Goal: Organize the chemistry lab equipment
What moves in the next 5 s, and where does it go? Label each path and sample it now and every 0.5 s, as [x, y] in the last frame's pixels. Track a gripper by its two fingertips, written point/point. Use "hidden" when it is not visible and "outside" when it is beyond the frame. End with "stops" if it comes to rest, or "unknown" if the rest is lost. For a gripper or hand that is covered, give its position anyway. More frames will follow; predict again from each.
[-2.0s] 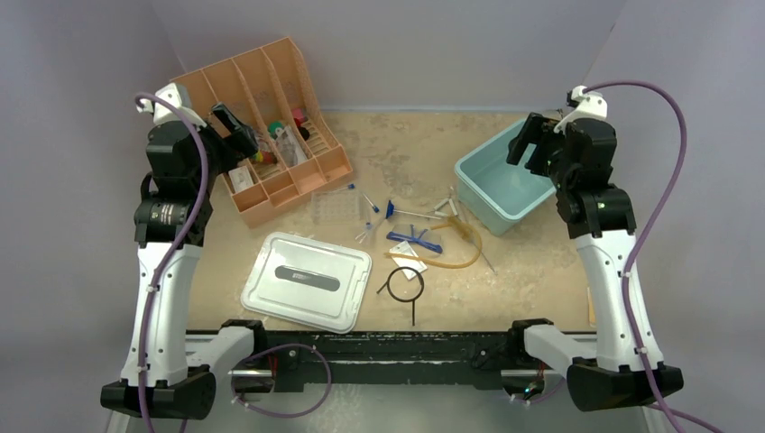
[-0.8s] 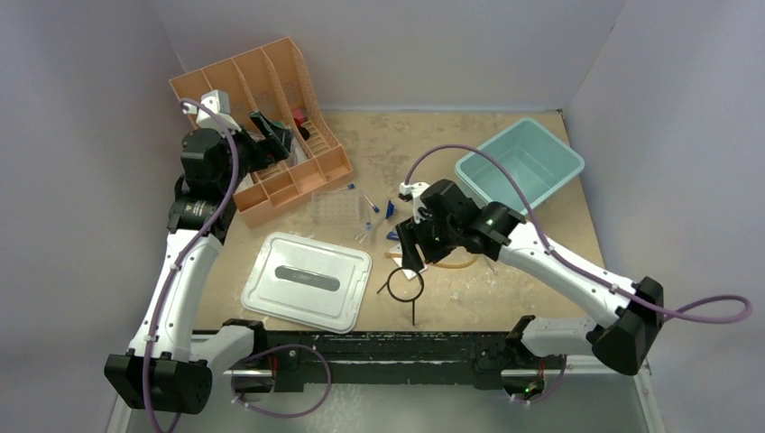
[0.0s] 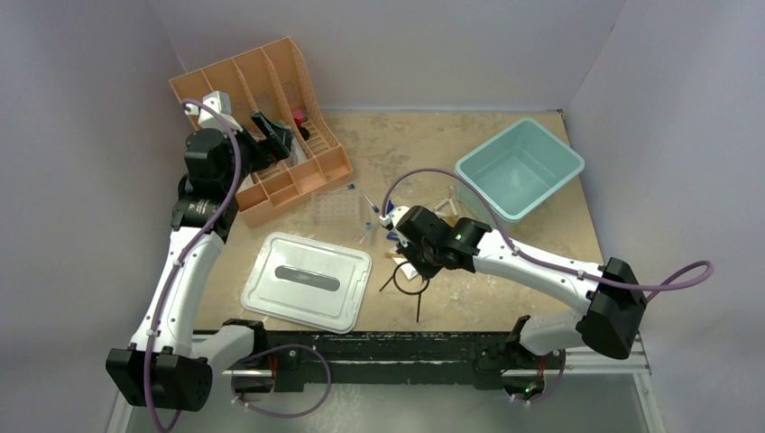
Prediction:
black wire tripod stand: [408, 286] [430, 240] [466, 169] [509, 132] [527, 151] [521, 158] stops
robot's left gripper: [260, 142]/[291, 131] [259, 141]/[291, 129] [252, 150]/[286, 138] [255, 154]/[290, 144] [274, 144]/[306, 133] [277, 127]/[309, 117] [279, 126]/[311, 118] [273, 131]/[307, 122] [269, 145]/[300, 133] [278, 159]/[307, 146] [280, 160]/[310, 147]
robot's right gripper: [419, 270]/[421, 269] [413, 240]/[414, 240] [459, 142]/[460, 142] [536, 137]/[537, 137] [549, 157]/[551, 158] [541, 160]/[542, 160] [533, 145]/[546, 149] [529, 122]/[550, 126] [414, 142]/[446, 137] [394, 173]/[425, 170] [397, 180]/[416, 179]

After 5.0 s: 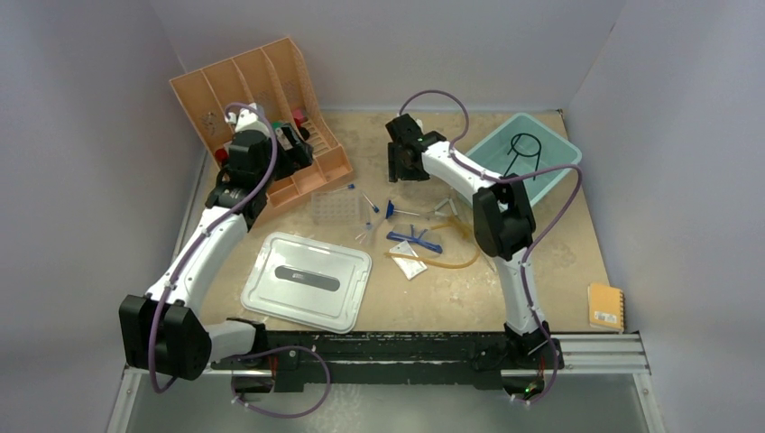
robot's right gripper: [397, 180]/[416, 179] [393, 166]/[412, 165] [487, 115]/[508, 122] [485, 171]/[504, 177] [477, 179]/[495, 183] [476, 175]/[501, 181] [487, 141]/[499, 142] [423, 189]/[435, 183] [409, 208]/[419, 198] [402, 214]/[408, 204] [401, 216]/[405, 209]

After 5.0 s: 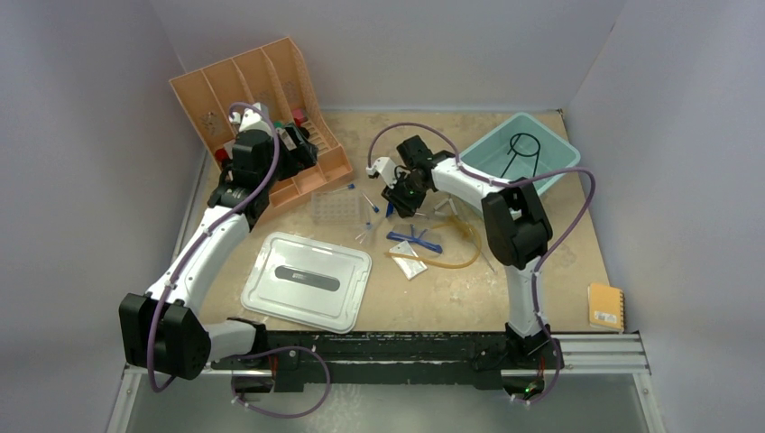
graduated cylinder with blue base: [410, 213] [404, 193] [394, 152] [444, 146] [519, 160] [521, 176] [520, 181] stops
robot's left gripper: [286, 159]/[315, 147] [286, 159]/[316, 147] [307, 160]/[332, 150] [325, 165]/[347, 156] [320, 171]/[345, 163] [311, 173]/[338, 166] [309, 171]/[337, 163] stops
robot's right gripper: [401, 216]/[405, 207] [400, 200]/[402, 195] [385, 152]/[389, 149] [446, 123]/[451, 126] [531, 154]/[536, 159] [527, 174]/[532, 178] [527, 180]/[532, 184] [528, 176]/[533, 180] [526, 178]/[534, 184] [529, 157]/[544, 168] [464, 146]/[479, 146]

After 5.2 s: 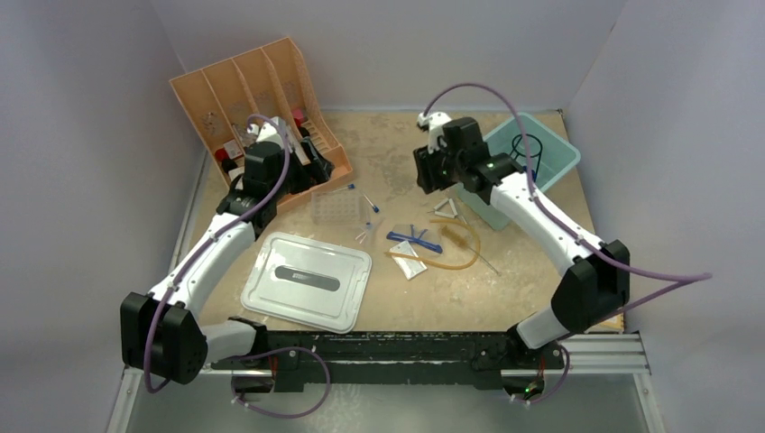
blue safety glasses: [415, 240] [415, 240] [414, 241] [412, 233] [409, 212] [440, 164] [489, 142] [499, 155] [489, 172] [490, 177] [491, 179]
robot's left gripper: [303, 174]/[332, 165] [309, 165]/[336, 153] [318, 152]/[344, 140] [319, 150]/[345, 138] [315, 153]/[341, 141] [313, 158]/[339, 146] [311, 161]/[337, 149] [309, 164]/[335, 153] [304, 168]/[332, 158] stops
robot's right gripper: [419, 182]/[434, 175] [407, 236]/[421, 219] [404, 245]/[414, 229] [405, 243]/[411, 233] [403, 220]/[410, 210] [436, 164]/[449, 159] [493, 137]/[507, 144] [500, 144]/[510, 157] [488, 162]/[496, 174] [482, 162]/[494, 179] [492, 138]/[510, 157]

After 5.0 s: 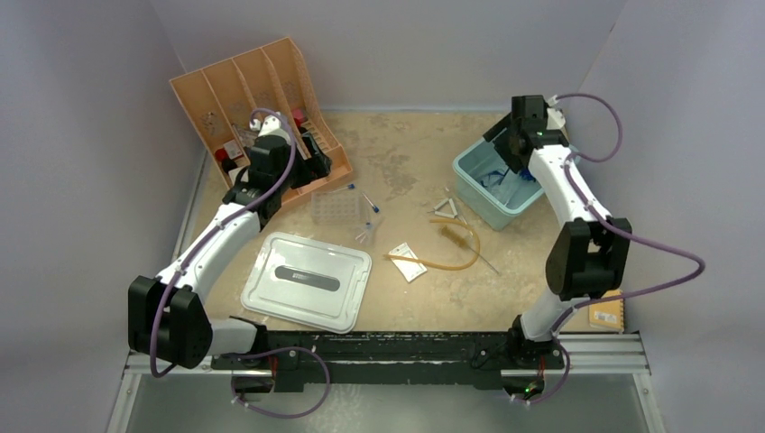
black wire tripod stand: [520, 155] [521, 155] [514, 148] [504, 138] stops
teal plastic bin: [515, 169] [515, 169] [510, 163] [502, 155] stops
graduated cylinder with blue base: [519, 185] [519, 185] [513, 177] [506, 165] [506, 165] [506, 165] [506, 165] [506, 165] [506, 165] hidden [506, 165]
blue safety glasses: [491, 179] [491, 179] [486, 174] [479, 166] [479, 166] [479, 166] [479, 166] [479, 166] [479, 166] hidden [479, 166]
test tube brush: [469, 249] [469, 249] [469, 249] [469, 249] [469, 249] [469, 249] [469, 249] [468, 249] [456, 240] [436, 168] [515, 110]
robot's right gripper: [490, 141]/[507, 161] [538, 161]/[561, 183] [518, 174]/[537, 188] [518, 155]/[539, 164] [513, 150]/[537, 157] [453, 210]/[470, 206] [458, 239]/[468, 234] [463, 252]/[472, 246] [455, 248]/[455, 248] [433, 181]/[433, 181] [505, 133]/[505, 133]

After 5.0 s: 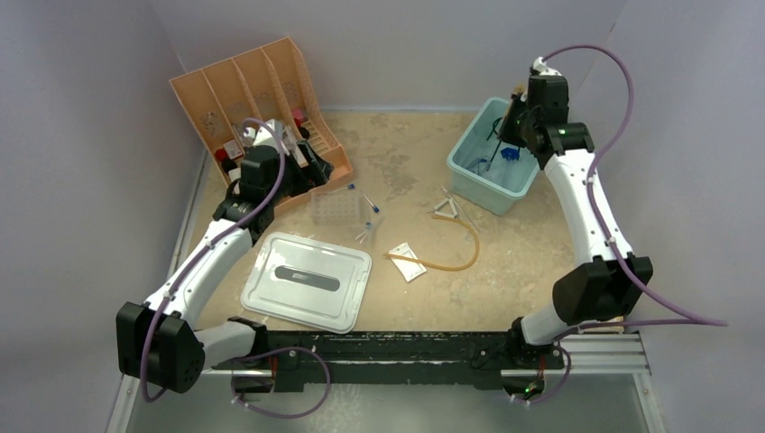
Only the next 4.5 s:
test tube brush: [515, 110] hidden hidden [522, 165] hidden hidden [521, 171] stops
robot's left gripper: [304, 176]/[331, 166] [319, 168]/[345, 162] [320, 164]/[347, 161] [318, 163]/[345, 160] [311, 163]/[339, 158] [308, 164]/[336, 158] [307, 166]/[336, 160] stops
robot's right gripper: [501, 131]/[501, 131] [526, 150]/[526, 150] [520, 163]/[520, 163] [517, 162]/[526, 166] [471, 125]/[485, 125] [429, 182]/[447, 173] [433, 191]/[446, 183] [427, 190]/[442, 180] [429, 192]/[446, 180] [426, 197]/[442, 187]

